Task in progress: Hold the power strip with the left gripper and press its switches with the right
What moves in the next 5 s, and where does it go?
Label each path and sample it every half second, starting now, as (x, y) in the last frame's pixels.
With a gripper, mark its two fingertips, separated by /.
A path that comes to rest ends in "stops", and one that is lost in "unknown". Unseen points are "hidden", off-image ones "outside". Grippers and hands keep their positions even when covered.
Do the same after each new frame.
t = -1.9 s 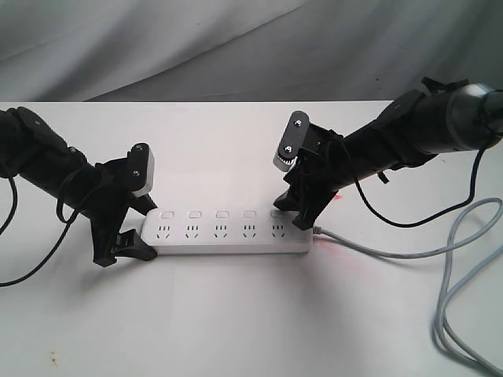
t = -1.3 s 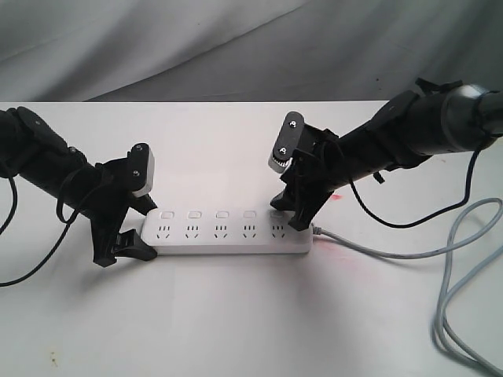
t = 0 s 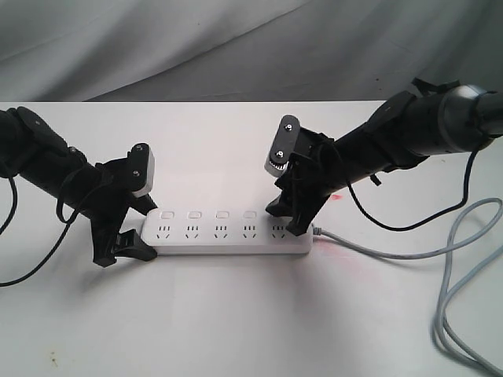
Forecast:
robot's right gripper: (271, 215)/(279, 190) (270, 216)/(279, 191) (270, 219)/(279, 195) (274, 225)/(283, 201) (276, 216)/(285, 191) (288, 124)/(304, 93) (388, 125)/(402, 108) (404, 161)/(404, 161) (426, 150)/(426, 150) outside outside

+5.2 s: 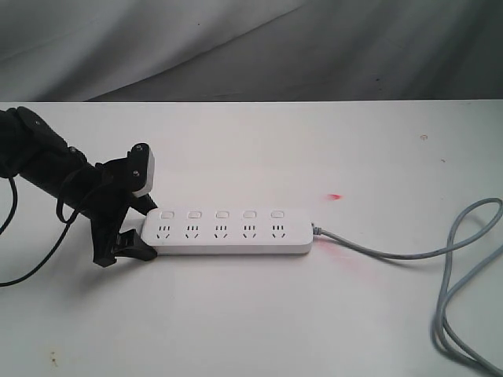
robot's left gripper: (156, 215)/(153, 256) (156, 215)/(153, 256) (156, 215)/(153, 256) (158, 212)/(158, 252) (158, 212)/(158, 252) (157, 186)/(163, 239) (54, 35)/(106, 74) outside/(51, 6) (33, 4)/(34, 5) outside outside

